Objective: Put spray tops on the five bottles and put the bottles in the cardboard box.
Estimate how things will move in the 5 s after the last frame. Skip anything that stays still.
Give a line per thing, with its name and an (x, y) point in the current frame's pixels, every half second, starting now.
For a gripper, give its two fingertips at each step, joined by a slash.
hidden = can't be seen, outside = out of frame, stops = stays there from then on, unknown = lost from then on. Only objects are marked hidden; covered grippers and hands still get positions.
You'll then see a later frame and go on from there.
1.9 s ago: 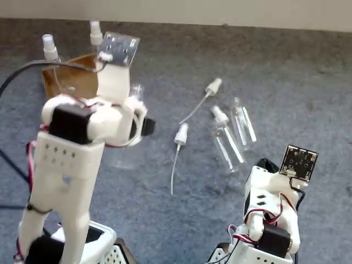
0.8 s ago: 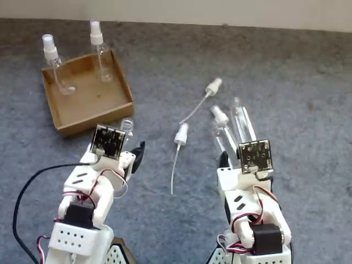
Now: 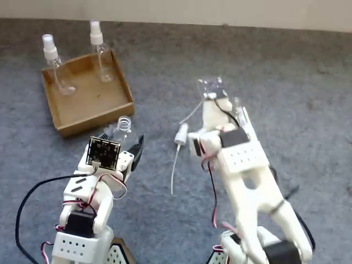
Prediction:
clear plastic bottle: (123, 142) (116, 140) (116, 141) (116, 141) (120, 142) (138, 149) (171, 164) (184, 173) (192, 179) (195, 182) (195, 182)
white spray top with tube: (178, 152) (178, 152) (178, 152) (181, 153) (181, 138) (187, 105) (204, 105) (211, 110) (216, 113) (229, 123) (247, 137)
left gripper: (108, 132)/(144, 135) (101, 130)/(136, 132) (101, 131)/(136, 133) (101, 131)/(136, 133) (105, 132)/(141, 135) (126, 137)/(161, 145) (161, 147)/(197, 166) (176, 154)/(212, 178) (185, 160)/(220, 187) (189, 163)/(224, 190) (189, 163)/(224, 190)
right gripper: (197, 137)/(216, 133) (177, 124)/(195, 120) (172, 128)/(190, 124) (175, 137)/(188, 134) (173, 123)/(185, 120) (177, 89)/(192, 85) (192, 88)/(213, 82) (200, 90)/(225, 85) (205, 91)/(233, 88) (218, 103)/(248, 101) (235, 124)/(268, 122)

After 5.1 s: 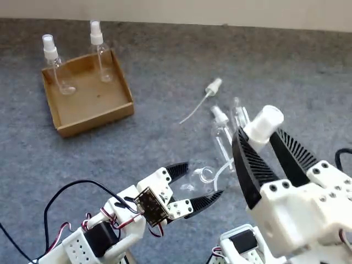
clear plastic bottle: (195, 182) (195, 182) (195, 182) (195, 183) (184, 173) (187, 177) (189, 179) (190, 179) (189, 176) (181, 172) (177, 166)
white spray top with tube: (250, 140) (264, 171) (262, 177) (238, 144) (242, 141) (245, 142) (240, 146) (230, 148) (215, 151) (195, 160) (189, 154)
left gripper: (189, 163)/(224, 190) (189, 163)/(224, 190) (189, 163)/(224, 191) (189, 163)/(223, 191) (176, 155)/(212, 177) (179, 158)/(214, 182) (182, 160)/(216, 185) (183, 159)/(217, 185) (182, 154)/(215, 182) (177, 149)/(214, 172) (171, 145)/(209, 166)
right gripper: (238, 128)/(272, 126) (250, 162)/(283, 157) (248, 170)/(280, 162) (226, 136)/(255, 131) (229, 135)/(259, 130) (230, 136)/(261, 131) (228, 138)/(258, 134) (220, 139)/(247, 135) (206, 145)/(231, 137) (183, 163)/(212, 140) (188, 168)/(219, 145)

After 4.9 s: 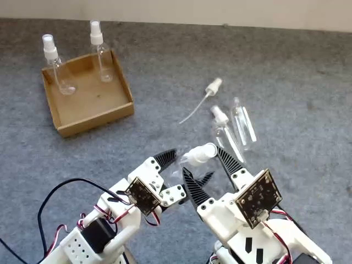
clear plastic bottle: (180, 171) (161, 146) (150, 139) (144, 135) stops
white spray top with tube: (194, 160) (169, 134) (156, 125) (149, 120) stops
left gripper: (177, 149)/(214, 172) (148, 130)/(189, 142) (136, 123)/(178, 131) (129, 119)/(171, 124) (129, 119)/(171, 124) (129, 119)/(171, 124) (129, 119)/(171, 124) stops
right gripper: (184, 167)/(215, 145) (207, 169)/(236, 148) (234, 156)/(248, 147) (247, 153)/(250, 152) (236, 170)/(240, 169) (230, 185)/(234, 184) stops

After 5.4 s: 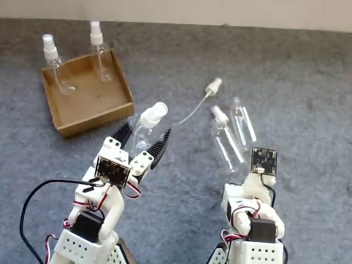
clear plastic bottle: (144, 138) (144, 138) (144, 138) (144, 138) (144, 138) (144, 138) (144, 138) (144, 138) (144, 138) (141, 136) (132, 130)
white spray top with tube: (151, 123) (151, 123) (151, 123) (151, 123) (151, 123) (151, 123) (151, 123) (151, 123) (151, 123) (147, 120) (137, 116)
left gripper: (130, 122)/(171, 128) (130, 122)/(171, 128) (130, 122)/(171, 128) (130, 122)/(171, 128) (130, 122)/(171, 128) (130, 122)/(171, 128) (130, 122)/(171, 128) (130, 122)/(171, 128) (130, 122)/(171, 128) (125, 121)/(167, 126) (115, 117)/(158, 118)
right gripper: (229, 184)/(233, 183) (229, 184)/(233, 183) (229, 184)/(233, 183) (229, 184)/(233, 183) (229, 184)/(233, 183) (229, 184)/(233, 183) (216, 180)/(219, 179) (194, 174)/(197, 172) (180, 169)/(183, 167) (171, 163)/(174, 161) (148, 173)/(150, 171)

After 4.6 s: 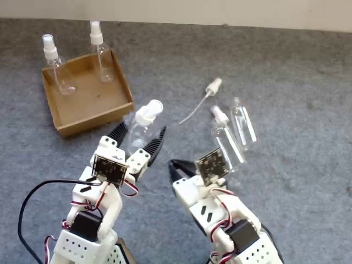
clear plastic bottle: (140, 135) (131, 129) (129, 128) (129, 128) (138, 132) (150, 138) (160, 142) (160, 141) (127, 128) (106, 108) (90, 88)
white spray top with tube: (146, 120) (135, 114) (133, 113) (133, 113) (143, 119) (156, 125) (165, 132) (159, 135) (125, 121) (104, 97) (88, 71)
left gripper: (124, 121)/(166, 125) (113, 116)/(156, 117) (111, 115)/(155, 115) (111, 115)/(155, 115) (121, 119)/(165, 122) (134, 123)/(177, 131) (144, 126)/(187, 137) (144, 126)/(186, 137) (110, 117)/(152, 118) (90, 99)/(131, 99) (76, 80)/(114, 80)
right gripper: (169, 162)/(172, 160) (142, 175)/(145, 173) (135, 184)/(137, 181) (135, 185)/(137, 183) (139, 180)/(141, 178) (144, 174)/(147, 172) (153, 167)/(156, 165) (160, 163)/(163, 161) stops

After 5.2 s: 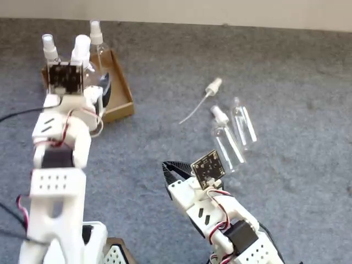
clear plastic bottle: (84, 80) (84, 76) (87, 74) (102, 82) (110, 83) (110, 82) (110, 82) (110, 83) (110, 83) (111, 84) (112, 87)
white spray top with tube: (82, 61) (82, 59) (86, 58) (102, 67) (111, 68) (112, 67) (112, 67) (112, 67) (112, 68) (113, 69) (113, 73)
left gripper: (70, 72)/(108, 72) (70, 72)/(105, 72) (75, 66)/(108, 65) (91, 71)/(121, 72) (99, 72)/(129, 73) (100, 71)/(129, 73) (100, 71)/(129, 73) (100, 72)/(130, 74) (100, 72)/(131, 75) (100, 73)/(132, 76) (100, 74)/(137, 80)

